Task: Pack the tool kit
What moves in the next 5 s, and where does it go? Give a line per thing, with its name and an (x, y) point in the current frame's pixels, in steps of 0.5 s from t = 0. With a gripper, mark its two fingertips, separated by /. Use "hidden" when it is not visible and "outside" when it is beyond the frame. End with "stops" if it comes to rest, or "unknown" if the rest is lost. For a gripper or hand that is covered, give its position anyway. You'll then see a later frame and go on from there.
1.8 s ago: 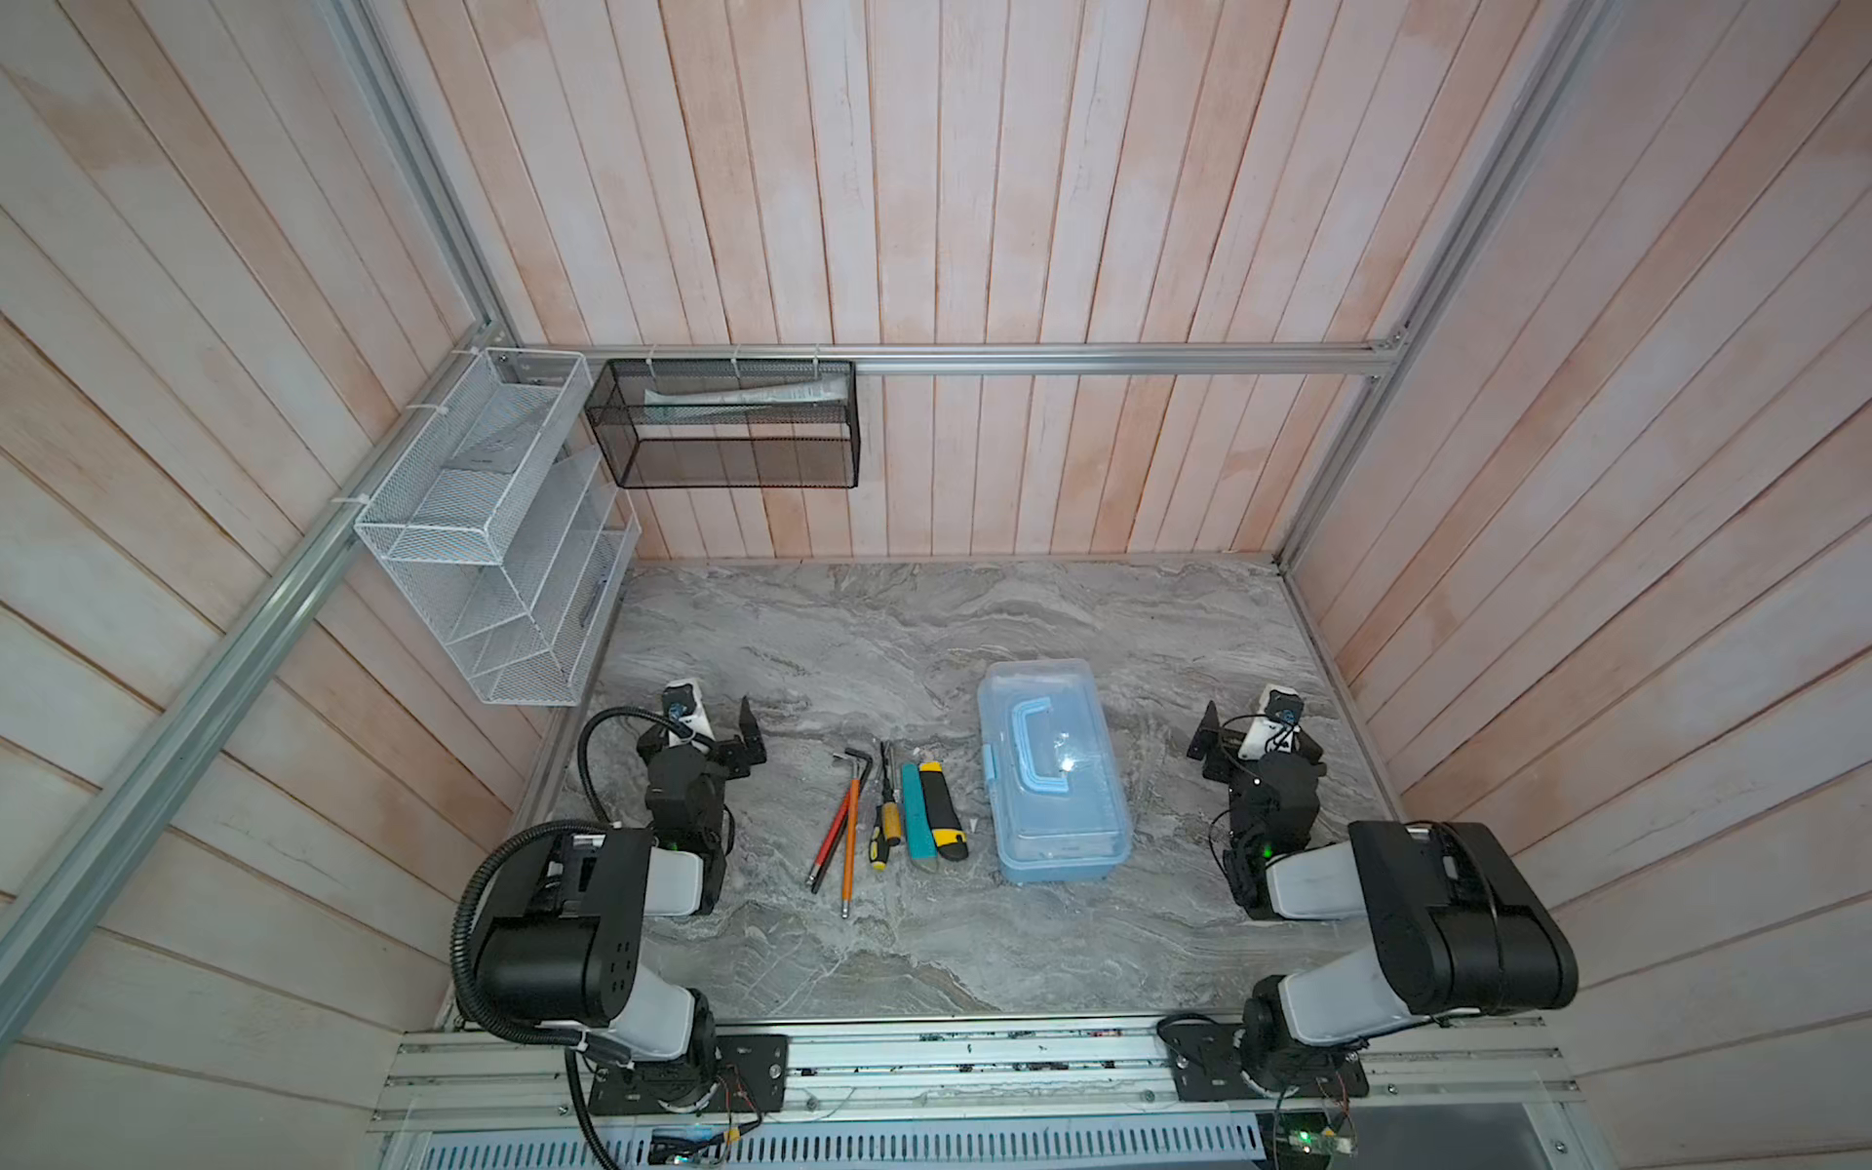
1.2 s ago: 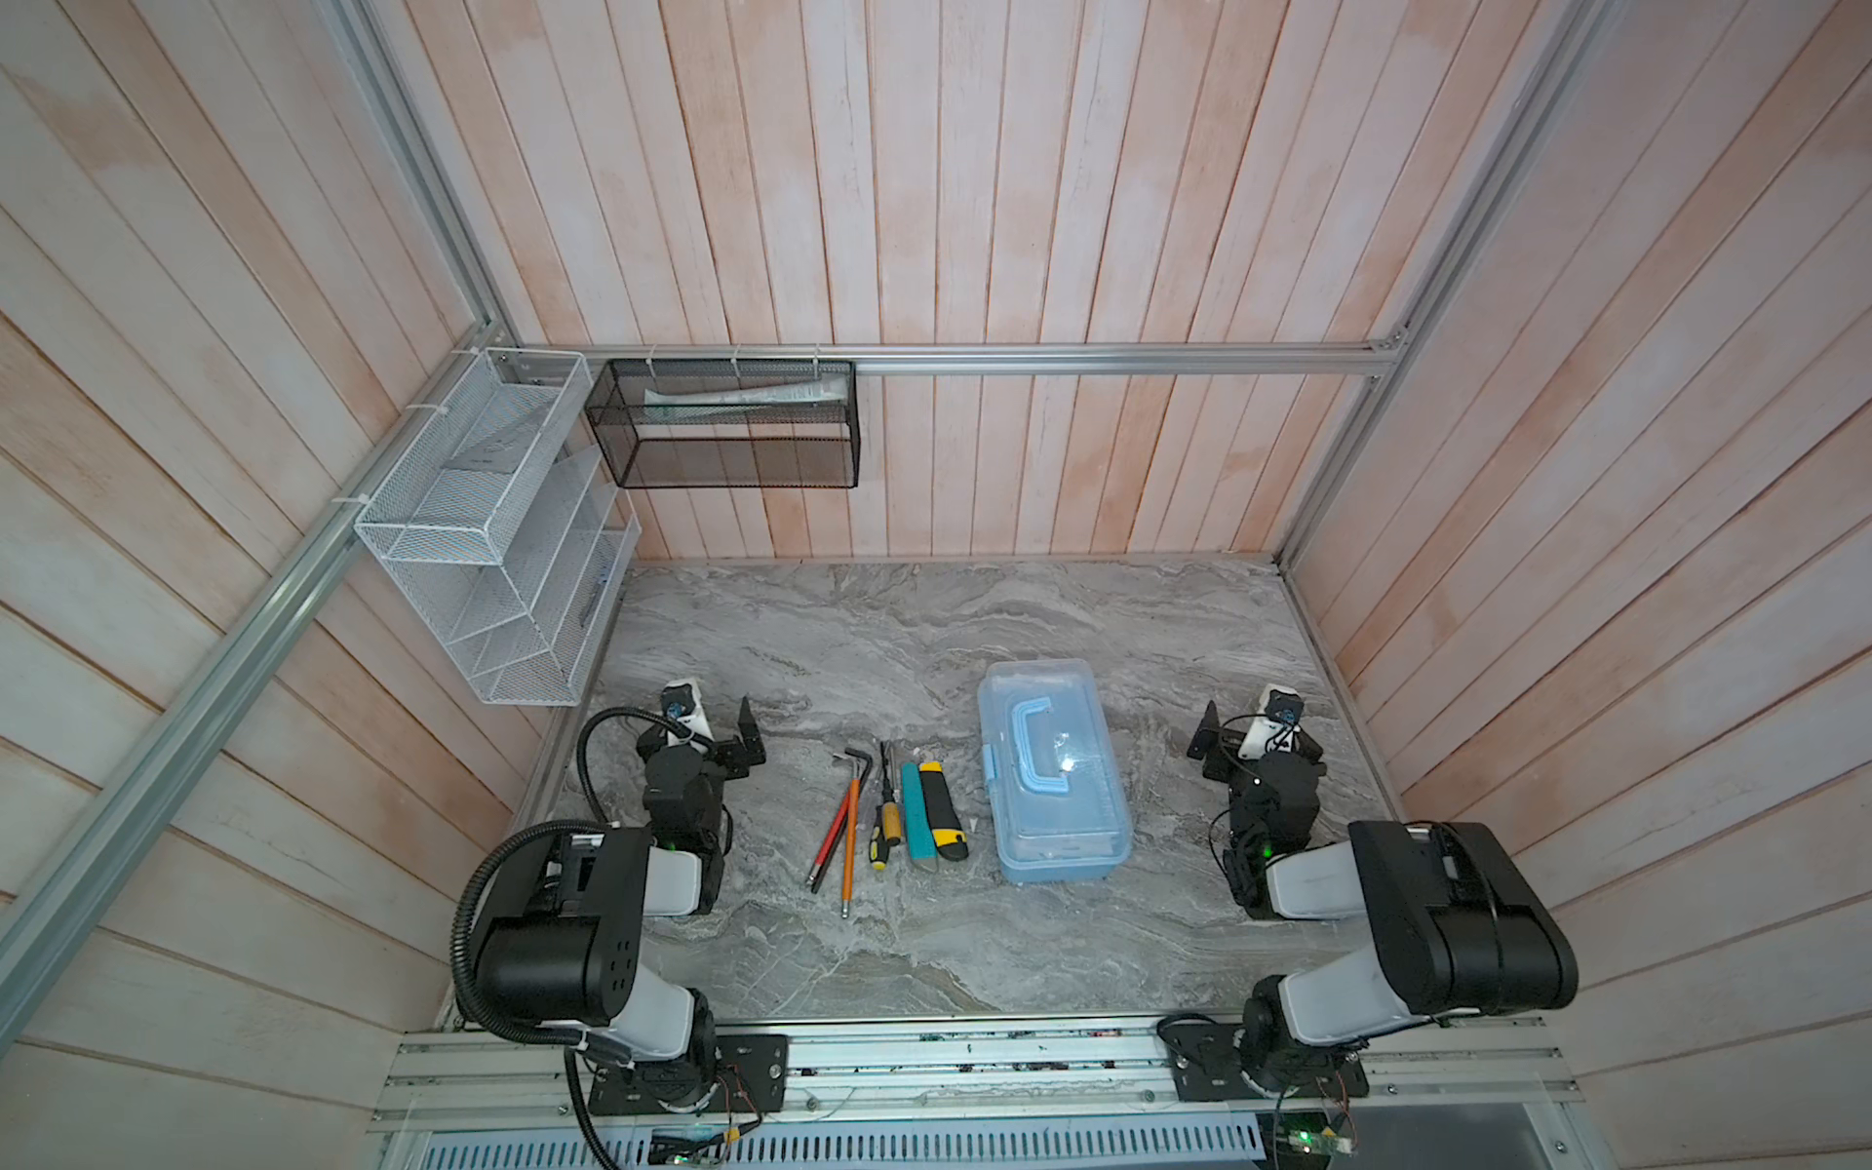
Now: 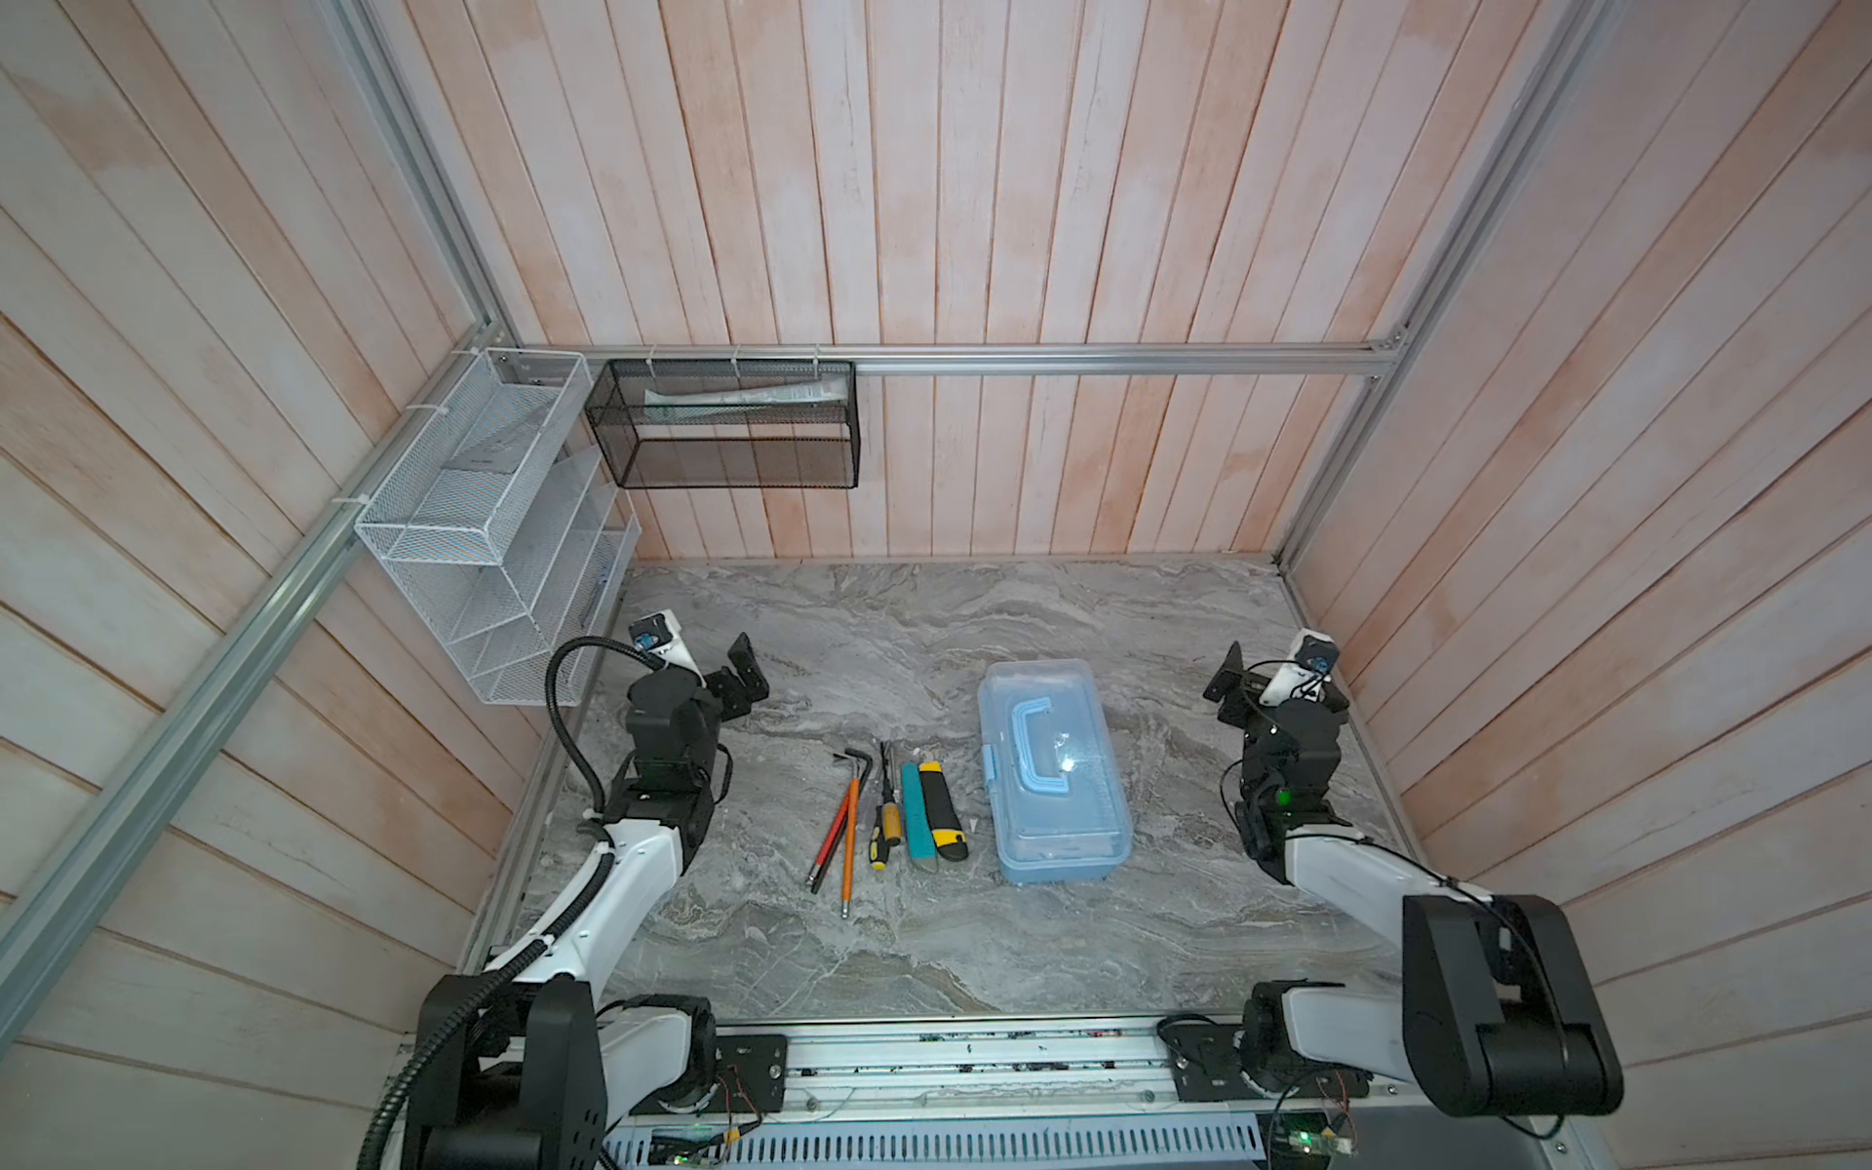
robot's left gripper: (675, 662)/(744, 638) (775, 686)/(827, 673) (854, 721)/(892, 711) (908, 741)/(944, 733) (934, 753)/(971, 747) (943, 751)/(980, 743) (950, 718)/(988, 711) (962, 711)/(999, 703) (966, 760)/(1001, 748) stops
robot's right gripper: (1236, 646)/(1312, 671) (1131, 655)/(1183, 665) (1030, 691)/(1062, 695) (1012, 722)/(1039, 728) (1005, 742)/(1030, 748) (996, 739)/(1014, 748) (995, 737)/(1013, 743) (985, 742)/(999, 751) (1000, 754)/(1011, 763) (1012, 732)/(1022, 743) (1016, 735)/(1020, 740)

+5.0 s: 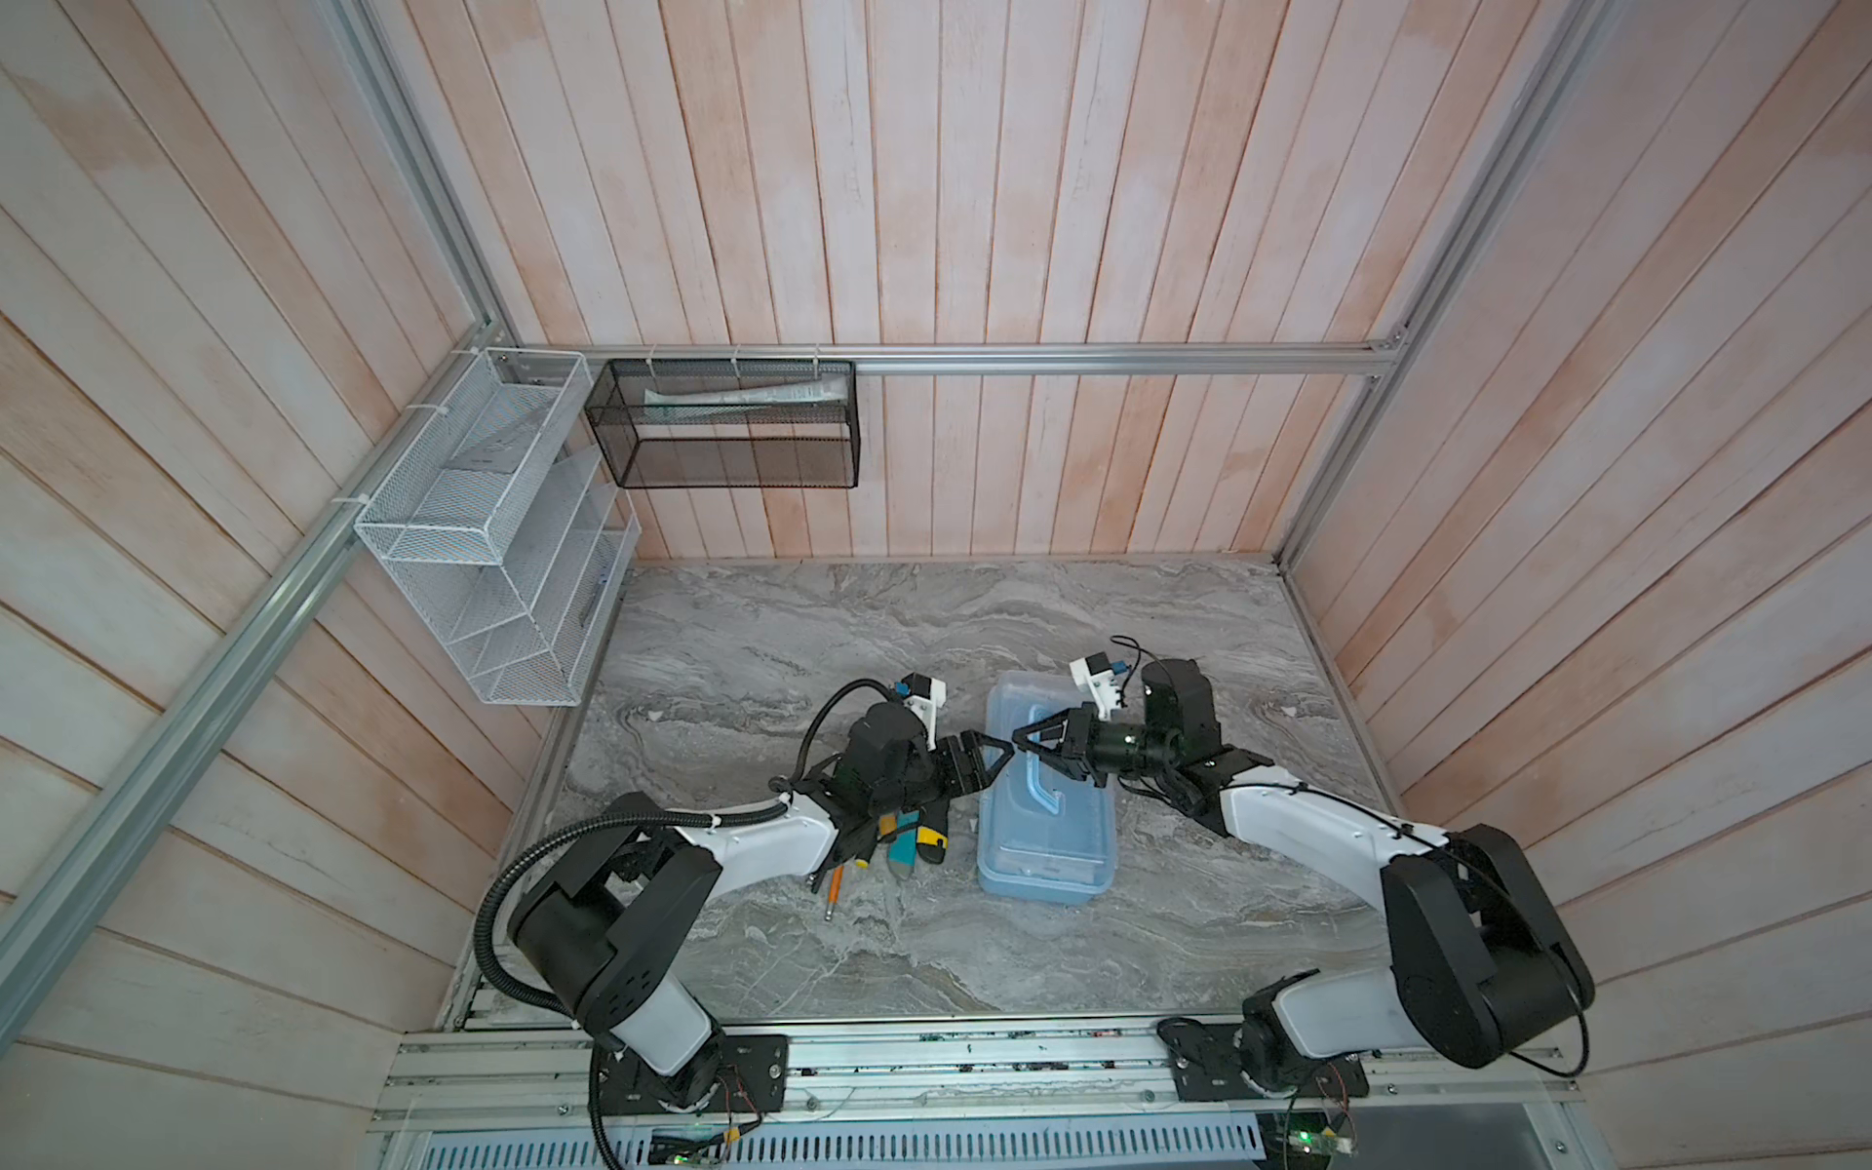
blue toolbox with clear lid: (1047, 790) (1059, 752) (1055, 752) (1053, 752) (1051, 750) (1061, 746) (1081, 742) (1079, 742) (1065, 744) stops
robot's left gripper: (976, 761)/(1011, 749) (945, 725)/(976, 718) (971, 750)/(993, 744) (986, 741)/(1004, 734) (987, 744)/(998, 724) (981, 727)/(983, 704) (959, 706)/(978, 694) (952, 708)/(981, 699) (984, 710)/(1014, 702) (1008, 688)/(1034, 678) (1017, 674)/(1043, 662)
robot's right gripper: (1016, 735)/(1020, 740) (1054, 702)/(1053, 707) (1051, 710)/(1049, 714) (1047, 713)/(1046, 717) (1042, 706)/(1042, 711) (1035, 702)/(1036, 706) (1041, 692)/(1045, 697) (1050, 705)/(1054, 708) (1046, 698)/(1047, 702) (1046, 699)/(1047, 704) (1062, 674)/(1073, 687)

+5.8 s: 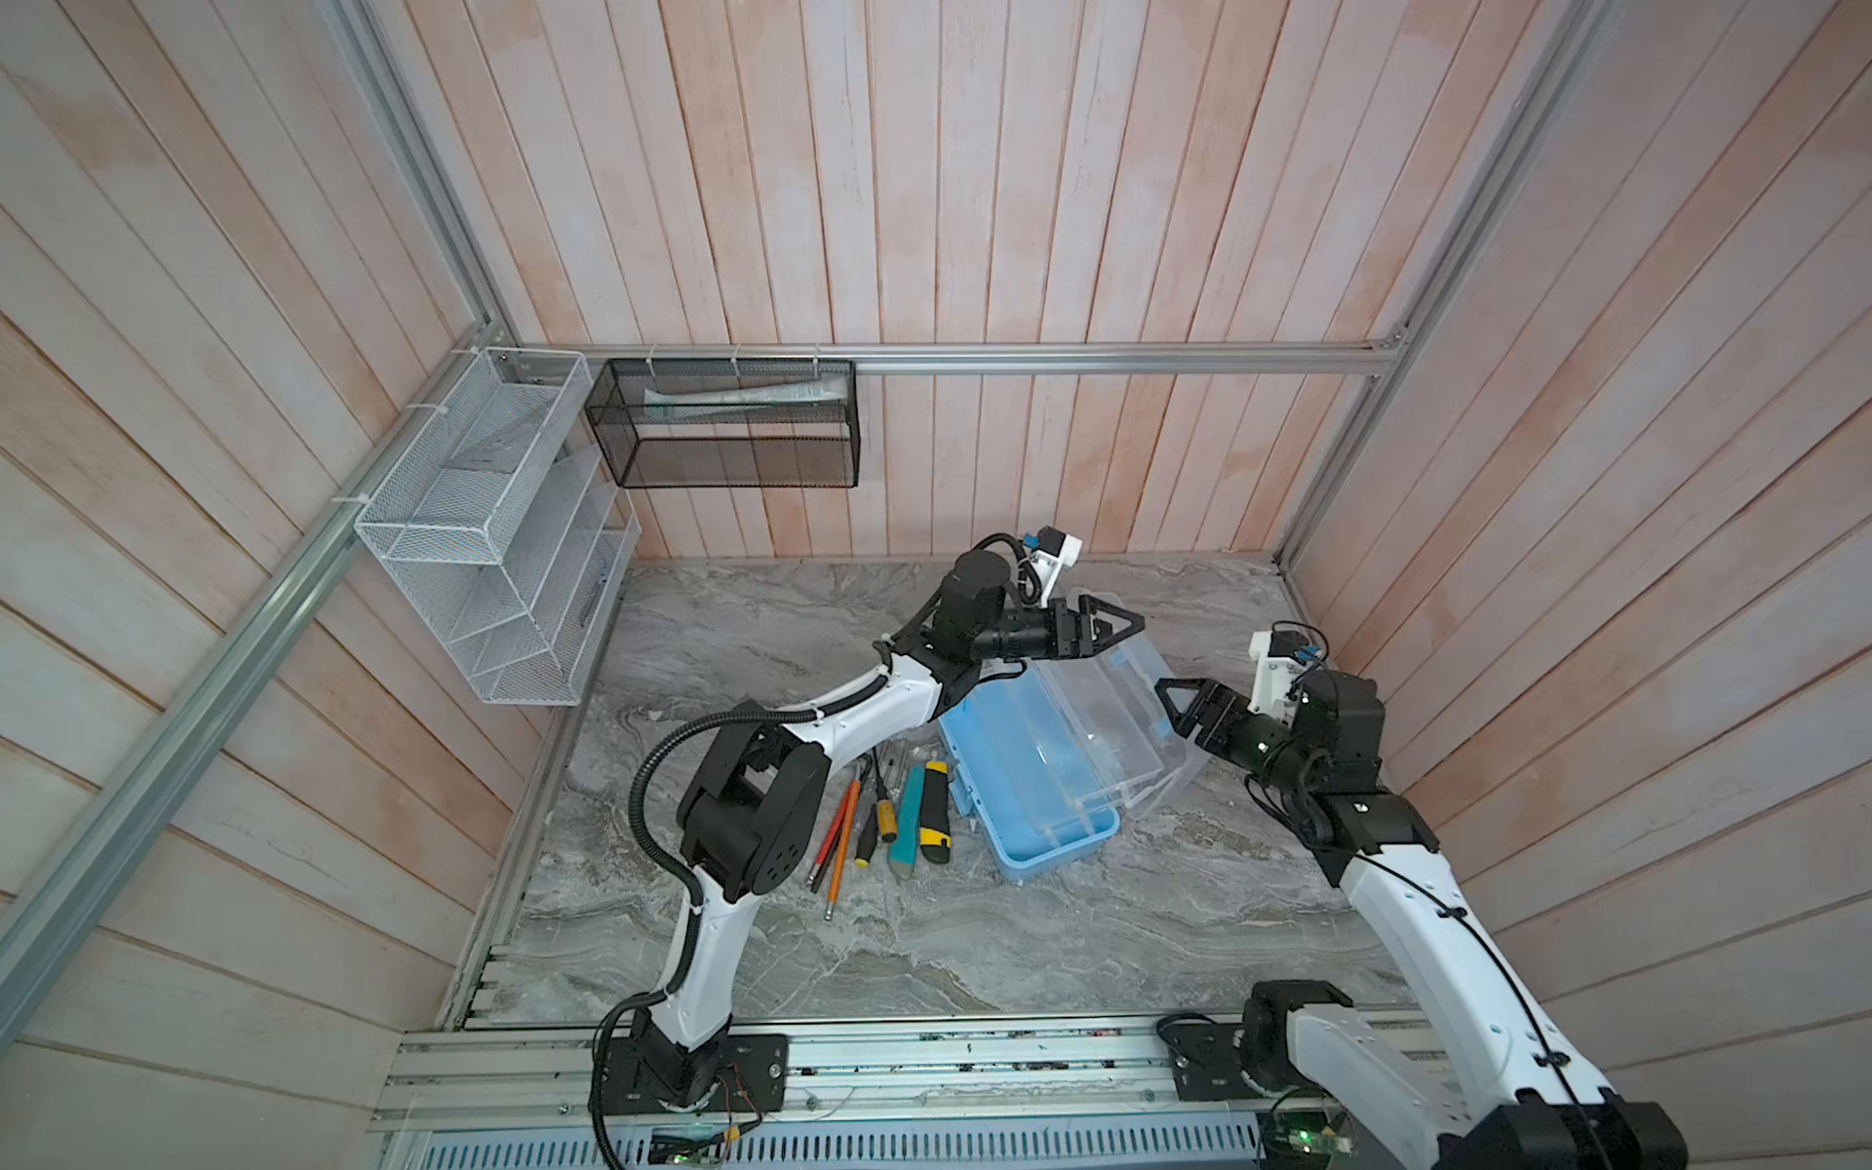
robot's left gripper: (1112, 627)/(1141, 623) (1036, 658)/(1072, 654) (948, 717)/(993, 714) (939, 717)/(984, 713) (959, 675)/(1003, 670) (854, 715)/(895, 711) (835, 773)/(852, 772) (838, 795)/(859, 795) (837, 796)/(856, 796) stops
robot's right gripper: (1161, 684)/(1198, 703) (1196, 691)/(1241, 711) (1171, 699)/(1209, 714) (1153, 699)/(1191, 713) (1136, 696)/(1173, 709) (1093, 703)/(1127, 708) (1077, 711)/(1110, 716) (1076, 718)/(1109, 722) stops

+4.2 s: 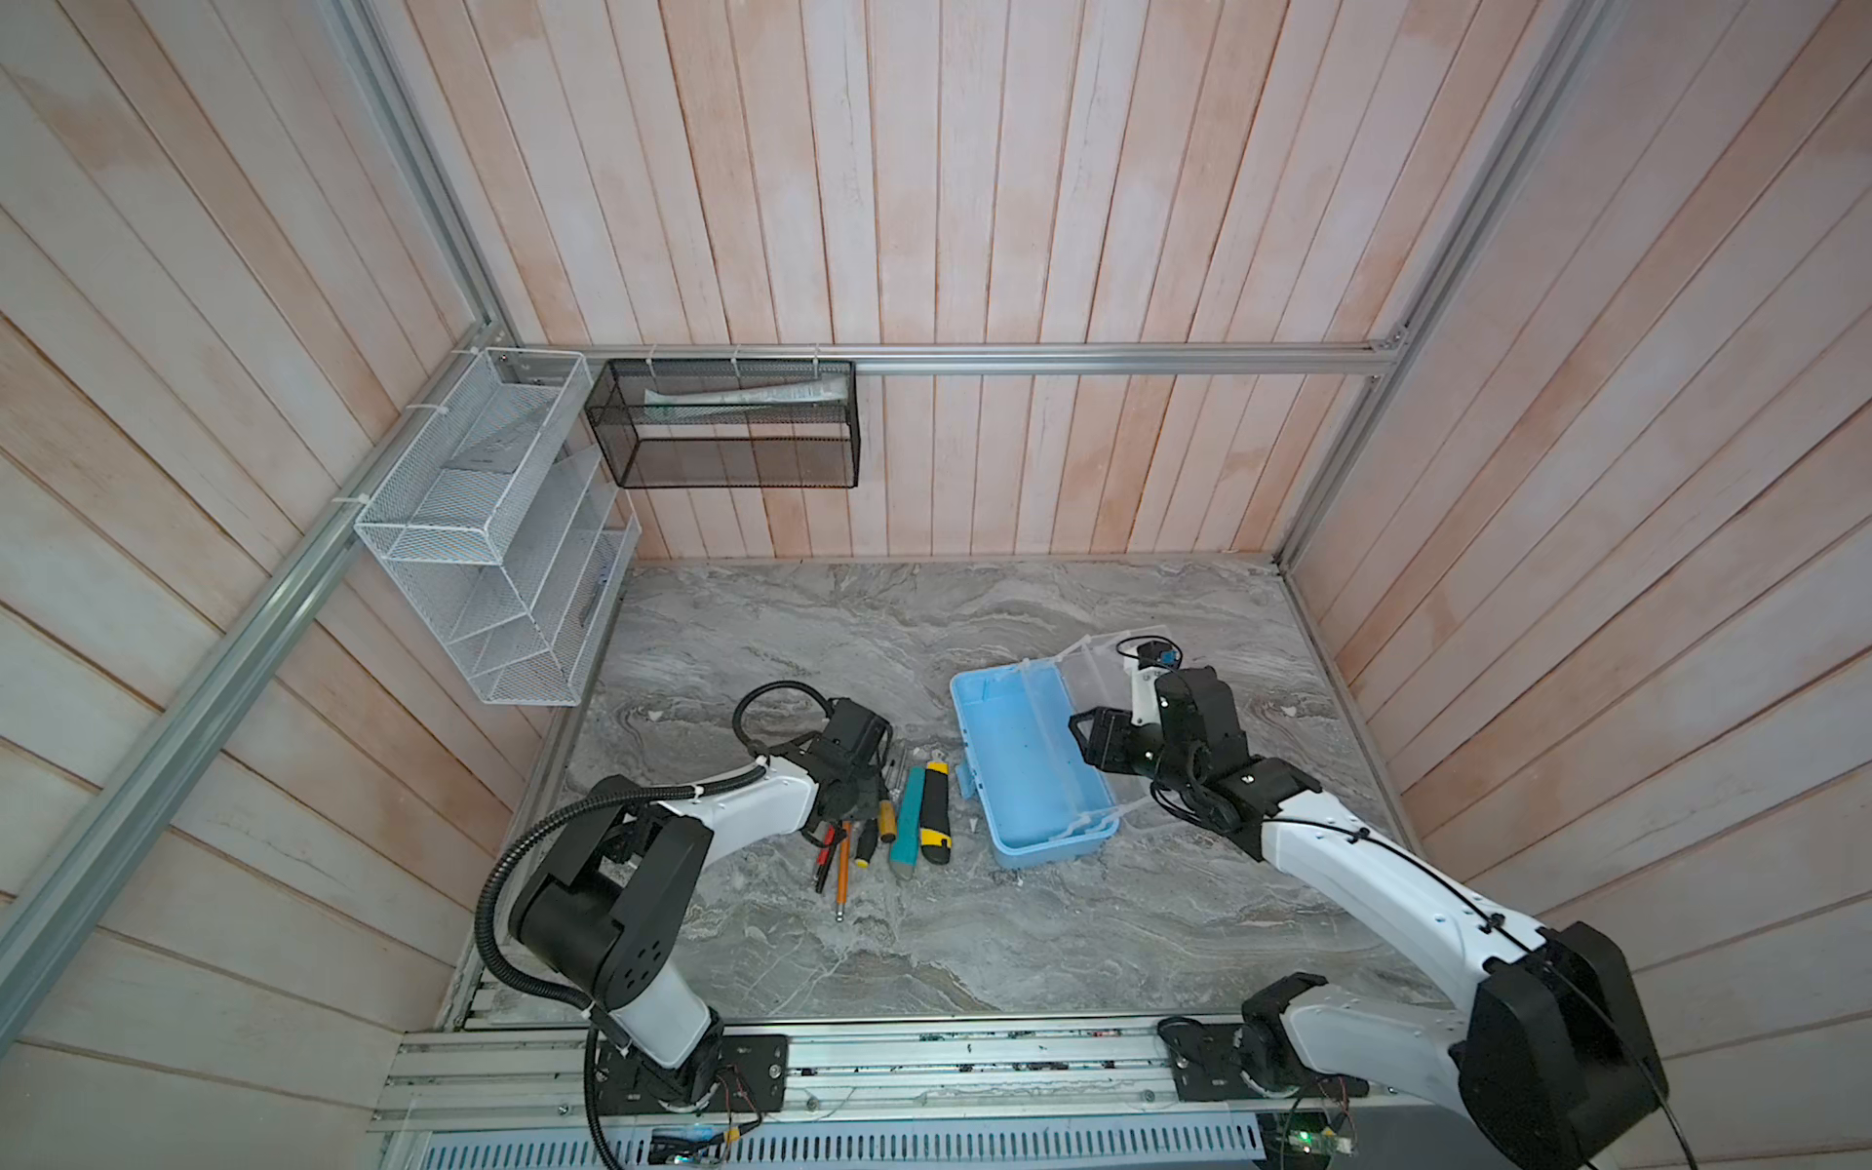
orange hex key: (845, 839) (844, 839) (842, 839) (845, 842) (848, 842) (850, 840) (851, 837) (848, 837) (845, 835) (856, 803) (922, 757)
robot's left gripper: (838, 795)/(855, 795) (838, 794)/(849, 794) (832, 798)/(842, 798) (828, 794)/(847, 794) (836, 788)/(849, 789) (843, 787)/(855, 788) (849, 787)/(863, 788) (846, 796)/(859, 797) (851, 791)/(857, 791) (851, 742)/(857, 742) (916, 687)/(921, 686)

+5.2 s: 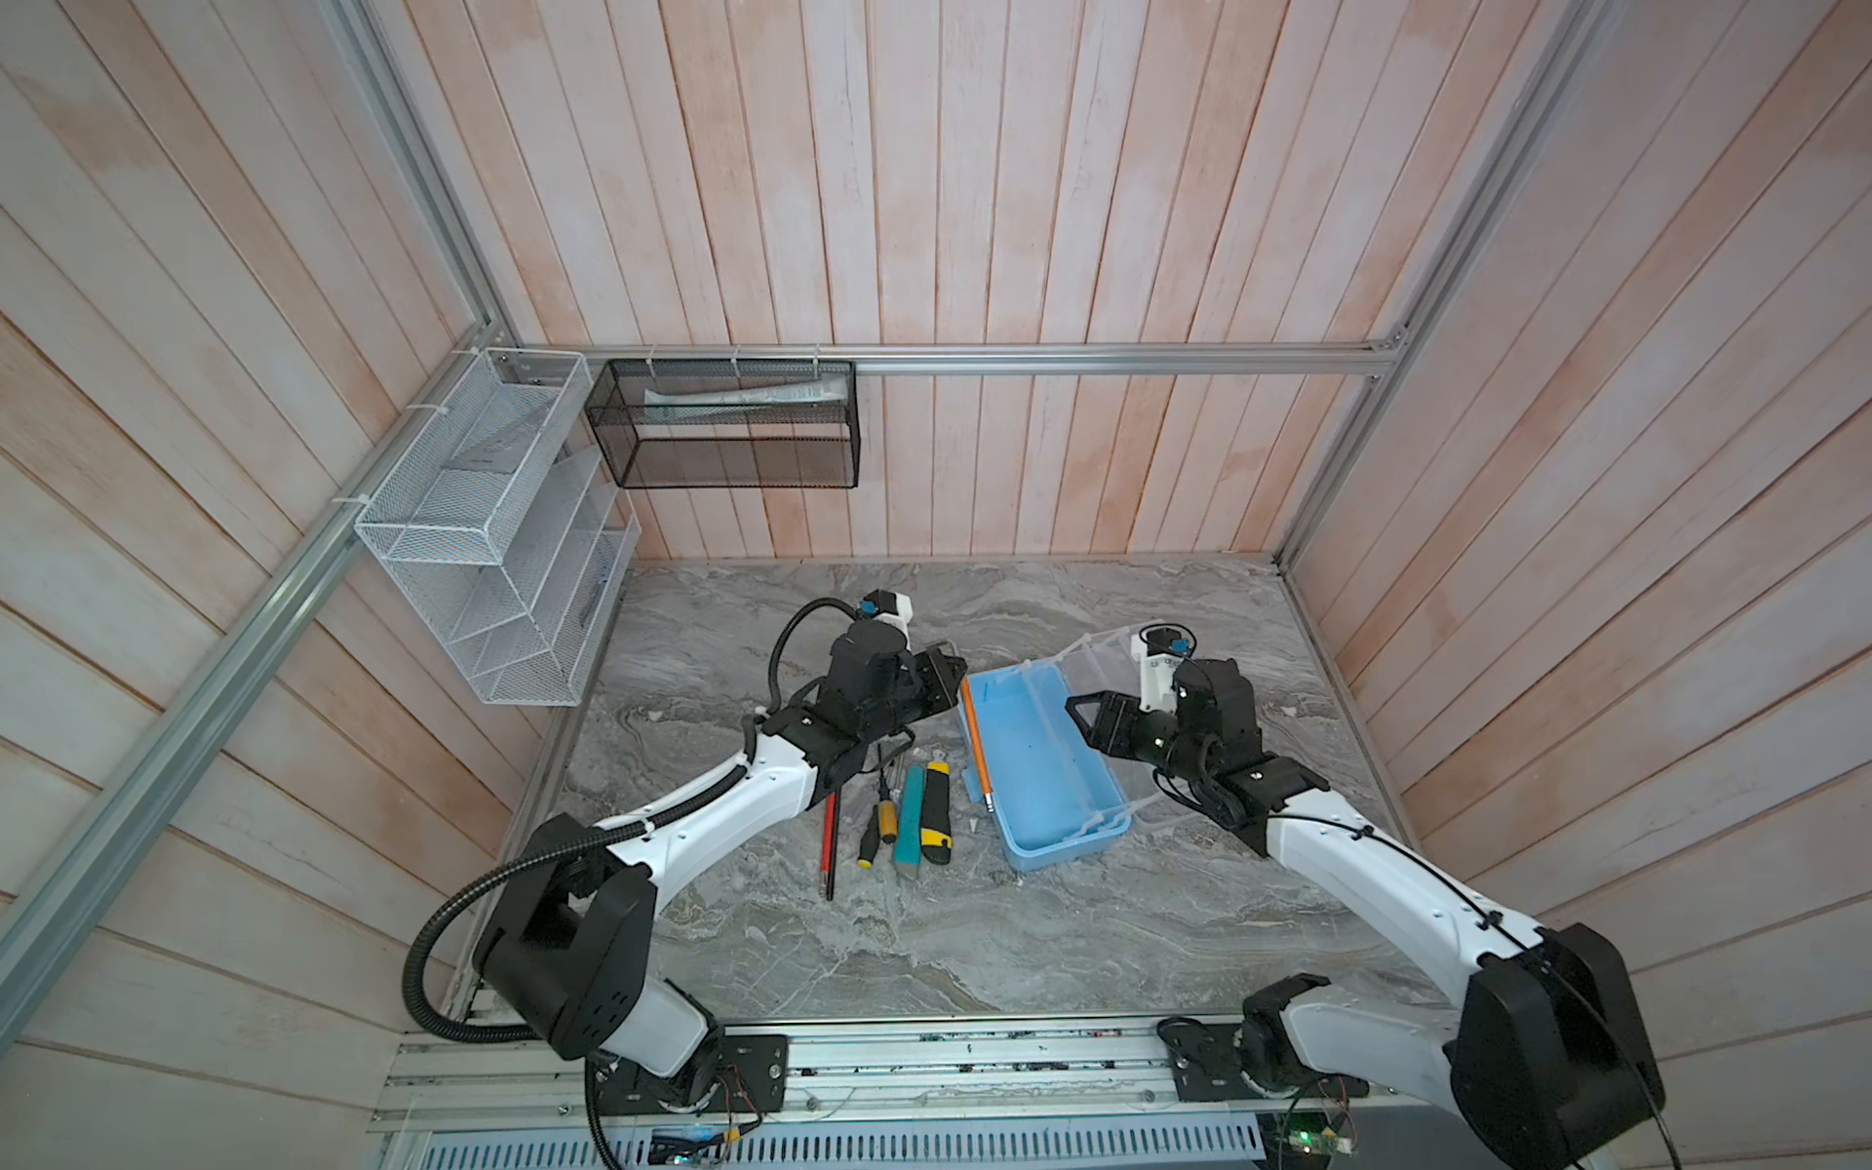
orange hex key: (974, 734) (1018, 755) (1019, 765) (1000, 749) stops
robot's left gripper: (959, 668)/(964, 666) (1002, 694)/(1007, 692) (1006, 708)/(1010, 706) (989, 690)/(994, 688) (987, 690)/(1005, 686) (957, 667)/(979, 665) (835, 758)/(852, 755) (819, 775)/(833, 772) (818, 786)/(829, 783) stops
robot's right gripper: (1069, 702)/(1097, 707) (1088, 706)/(1116, 713) (1091, 718)/(1119, 726) (1090, 720)/(1119, 728) (1089, 718)/(1121, 726) (1093, 702)/(1124, 709) (1059, 709)/(1090, 713) (1045, 721)/(1075, 725) stops

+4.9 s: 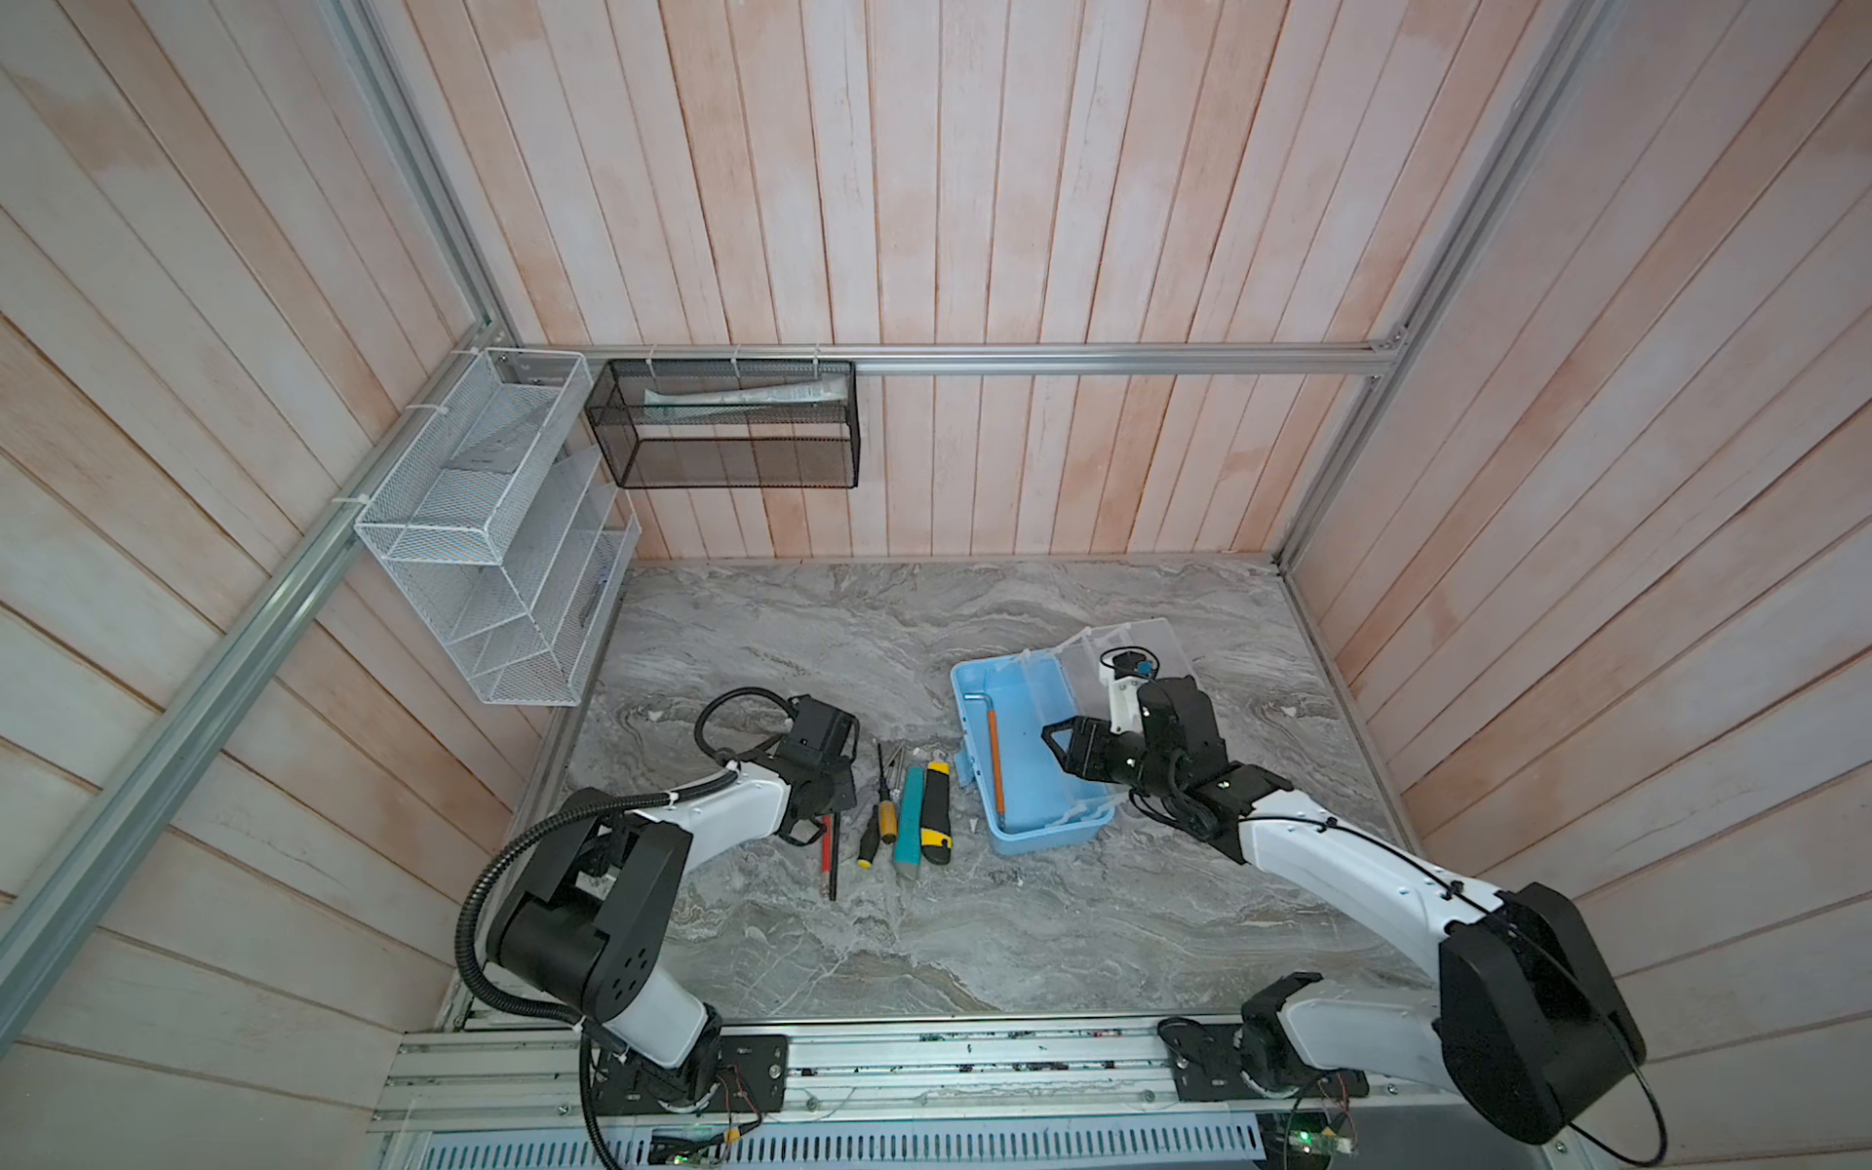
red hex key: (825, 828) (825, 825) (866, 782) (966, 749) (1020, 760) stops
robot's left gripper: (817, 790)/(830, 787) (818, 785)/(822, 784) (820, 731)/(825, 730) (985, 679)/(990, 678) (1015, 704)/(1020, 703) (1016, 699)/(1033, 696) (924, 701)/(954, 699) (825, 775)/(861, 771) (828, 783)/(847, 781) stops
robot's right gripper: (1045, 731)/(1075, 735) (1045, 729)/(1074, 734) (1046, 722)/(1074, 728) (1073, 703)/(1101, 709) (1089, 711)/(1116, 718) (1090, 712)/(1119, 720) (1090, 708)/(1118, 714) (1034, 726)/(1064, 727) stops

